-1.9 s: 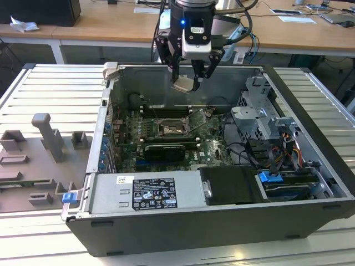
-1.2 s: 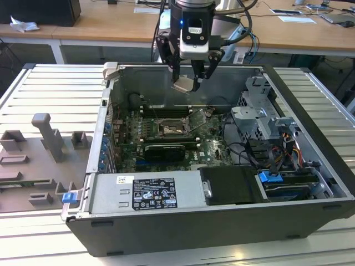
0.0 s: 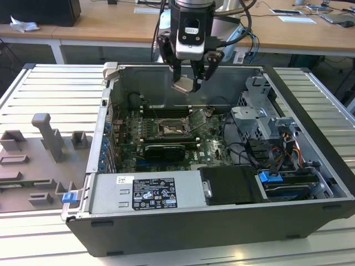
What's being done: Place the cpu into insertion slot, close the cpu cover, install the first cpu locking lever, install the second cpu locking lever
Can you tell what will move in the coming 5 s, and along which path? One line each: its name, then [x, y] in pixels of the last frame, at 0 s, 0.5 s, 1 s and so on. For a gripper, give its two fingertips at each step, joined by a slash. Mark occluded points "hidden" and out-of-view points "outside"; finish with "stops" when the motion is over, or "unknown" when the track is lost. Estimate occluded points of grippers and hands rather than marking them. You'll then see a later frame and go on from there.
silver square CPU: [184, 85] [185, 86] [185, 87] [185, 88] [185, 89] [185, 90] [185, 92] [185, 94] [185, 96] stops
gripper: [194, 92]/[178, 84] [194, 93]/[179, 84] [194, 94]/[180, 85] [194, 96]/[181, 86] [194, 97]/[182, 86] [194, 98]/[183, 87] [193, 100]/[183, 89] [193, 102]/[183, 91] [192, 104]/[184, 93] stops

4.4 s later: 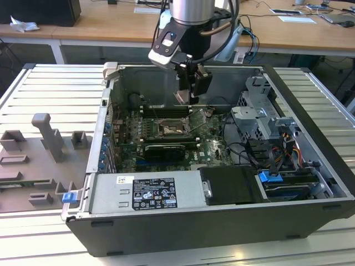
silver square CPU: [185, 97] [185, 98] [185, 98] [185, 99] [185, 99] [185, 100] [185, 101] [183, 104] [181, 107] [179, 109] [179, 110]
gripper: [192, 105]/[184, 93] [192, 106]/[184, 94] [192, 106]/[184, 95] [192, 107]/[184, 95] [192, 107]/[184, 96] [191, 108]/[185, 96] [191, 109]/[186, 97] [189, 113]/[186, 100] [185, 116]/[182, 104] [183, 118]/[180, 106] [183, 119]/[180, 106]

